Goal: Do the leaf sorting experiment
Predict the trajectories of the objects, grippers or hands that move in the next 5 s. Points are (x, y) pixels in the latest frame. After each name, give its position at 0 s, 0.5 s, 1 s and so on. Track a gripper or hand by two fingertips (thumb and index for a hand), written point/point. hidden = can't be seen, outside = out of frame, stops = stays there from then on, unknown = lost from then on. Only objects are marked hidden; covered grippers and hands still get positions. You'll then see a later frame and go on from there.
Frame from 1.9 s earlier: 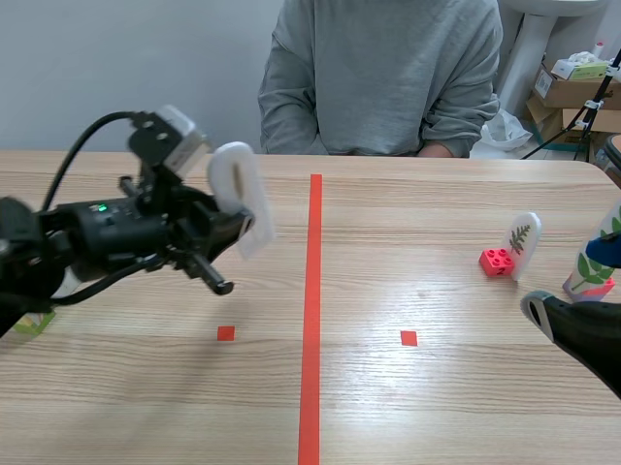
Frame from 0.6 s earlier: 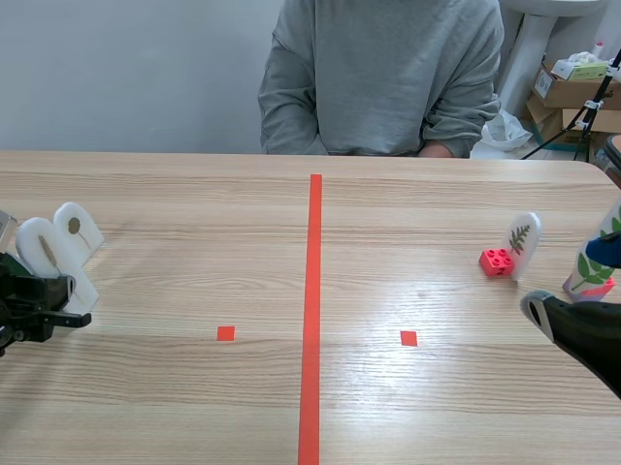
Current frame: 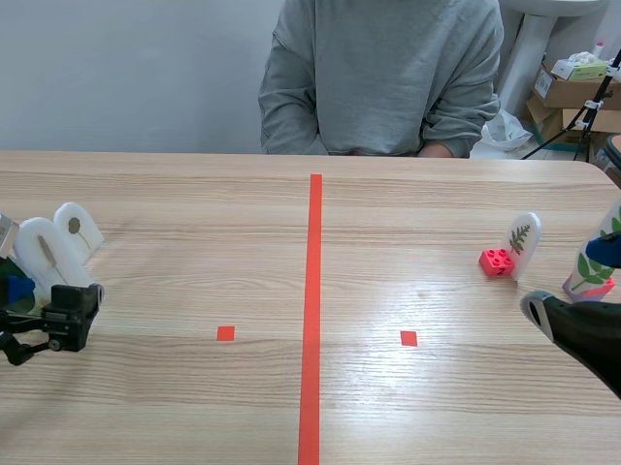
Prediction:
white card with brownish fern leaf: hidden hidden hidden hidden (328, 113) (311, 250) stops
hand on the left: outside outside outside outside (328, 120)/(322, 135) (316, 258)/(296, 265) (316, 258)/(296, 272) (332, 231)/(294, 231) (342, 170)/(307, 168) outside outside
robot's left gripper: (39, 283)/(98, 287) (13, 220)/(91, 240) (25, 193)/(102, 243) (49, 196)/(118, 250) (69, 205)/(133, 266) (99, 224)/(160, 288) stops

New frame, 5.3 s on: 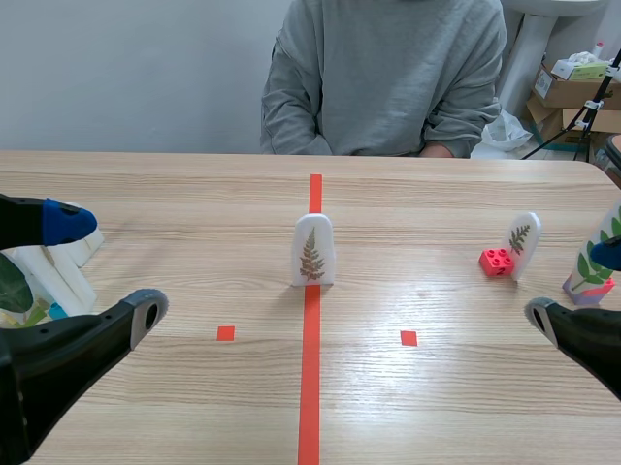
white card with brownish fern leaf: (313, 250) (313, 250) (313, 250) (313, 250) (313, 250) (313, 250) (313, 250) (313, 260) (318, 252) (439, 183) (466, 216)
robot's right gripper: (535, 310)/(590, 259) (539, 314)/(595, 260) (539, 314)/(595, 260) (541, 255)/(591, 197) (440, 242)/(465, 197) (323, 261)/(343, 219) (295, 288)/(313, 245) (305, 271)/(311, 257) (314, 253)/(316, 250) (431, 181)/(434, 179) (459, 221)/(463, 220)

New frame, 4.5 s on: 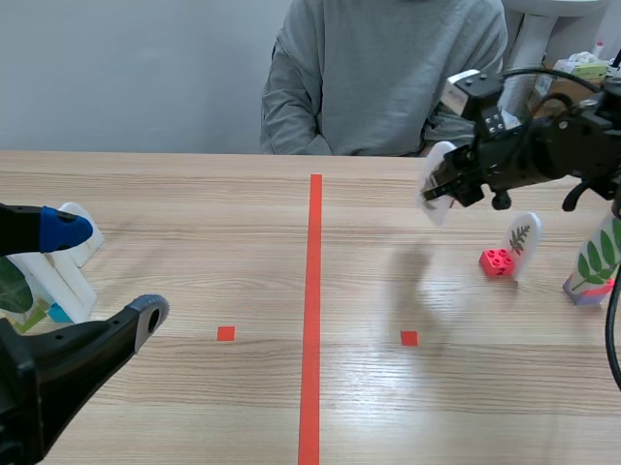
white card with brownish fern leaf: (439, 183) (466, 216) (506, 245) (551, 245) (551, 249) (541, 256) (535, 261) (536, 266) (536, 270) stops
robot's right gripper: (431, 181)/(434, 179) (459, 221)/(463, 220) (496, 244)/(500, 244) (560, 237)/(564, 237) (523, 246)/(527, 246) (524, 252)/(530, 252) (527, 259)/(532, 258) (505, 265)/(550, 260) (490, 256)/(552, 244) (524, 251)/(591, 212) (508, 250)/(581, 180)

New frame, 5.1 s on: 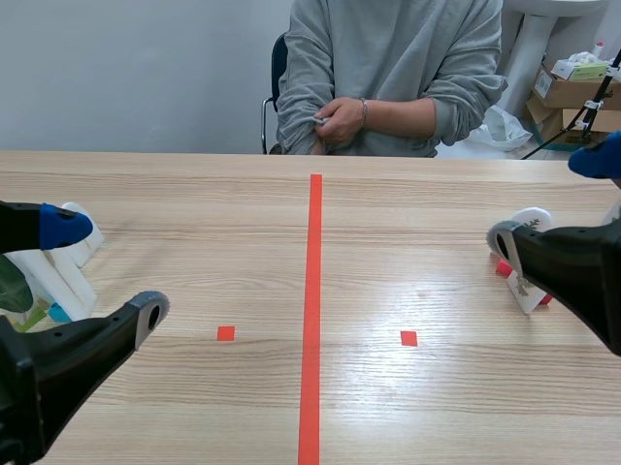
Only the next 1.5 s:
hand on the right: (316, 116)/(316, 128) (341, 94)/(325, 115) (347, 130)/(336, 144) (351, 152)/(343, 161)

